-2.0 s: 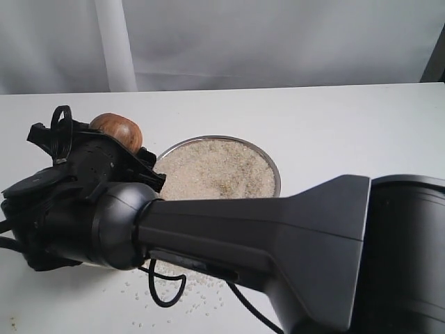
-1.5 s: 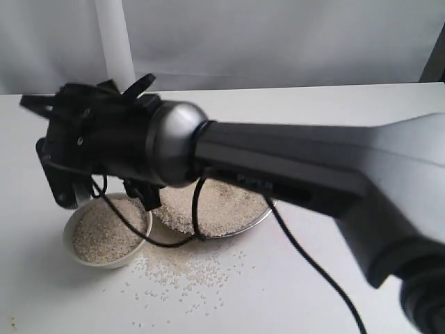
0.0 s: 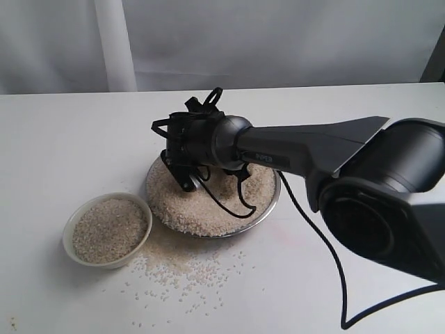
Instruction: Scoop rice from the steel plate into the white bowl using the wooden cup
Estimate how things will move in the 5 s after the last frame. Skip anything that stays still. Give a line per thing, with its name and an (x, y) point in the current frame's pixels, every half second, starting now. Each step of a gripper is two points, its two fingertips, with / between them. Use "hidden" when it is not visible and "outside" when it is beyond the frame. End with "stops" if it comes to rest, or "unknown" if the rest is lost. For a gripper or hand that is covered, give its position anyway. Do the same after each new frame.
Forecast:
wooden cup: (217, 178) (215, 180) (210, 182) (205, 180) (200, 176) (202, 178) (202, 173) (199, 161) (181, 143) hidden hidden
robot's right gripper: (240, 152)/(218, 122) (239, 159)/(216, 129) (222, 175)/(200, 144) (213, 186)/(195, 151) (200, 195)/(188, 157) (200, 202)/(198, 163) (192, 203)/(202, 167) (187, 183)/(203, 152) (174, 160)/(190, 126) (103, 191)/(97, 138) (126, 190)/(100, 147)

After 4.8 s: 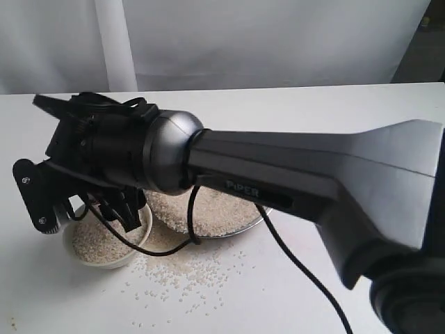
wooden cup: hidden hidden (117, 166) (122, 165) (121, 159) (119, 153) (116, 149) (109, 146) (101, 143) hidden hidden
robot's right gripper: (122, 195)/(102, 149) (132, 190)/(101, 151) (130, 184)/(93, 148) (137, 183)/(99, 149) (139, 172)/(96, 145) (139, 165)/(94, 139) (136, 160)/(88, 139) (130, 155)/(79, 137) (126, 149)/(72, 134) (119, 143)/(63, 130) (130, 182)/(115, 134)

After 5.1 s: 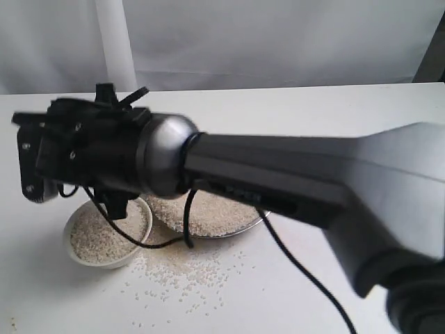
wooden cup: hidden (129, 59) (198, 38) (300, 27) (384, 56) (353, 129) (350, 169) (350, 184) (350, 191) stops
robot's right gripper: (121, 175)/(116, 124) (124, 85)/(149, 33) (207, 80)/(238, 32) (274, 10)/outside (343, 62)/(399, 46) (321, 132)/(366, 122) (319, 168)/(362, 159) (320, 191)/(361, 182) (320, 191)/(361, 183) (319, 192)/(362, 183) (313, 191)/(368, 178)

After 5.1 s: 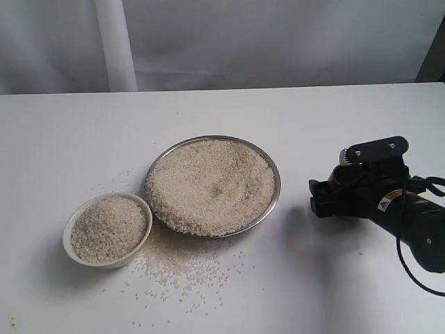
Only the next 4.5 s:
robot's right gripper: (313, 184)/(369, 172) (326, 155)/(386, 143) (348, 138)/(348, 138) (348, 138)/(348, 138) (348, 138)/(348, 138) (396, 110)/(396, 110) outside outside outside outside

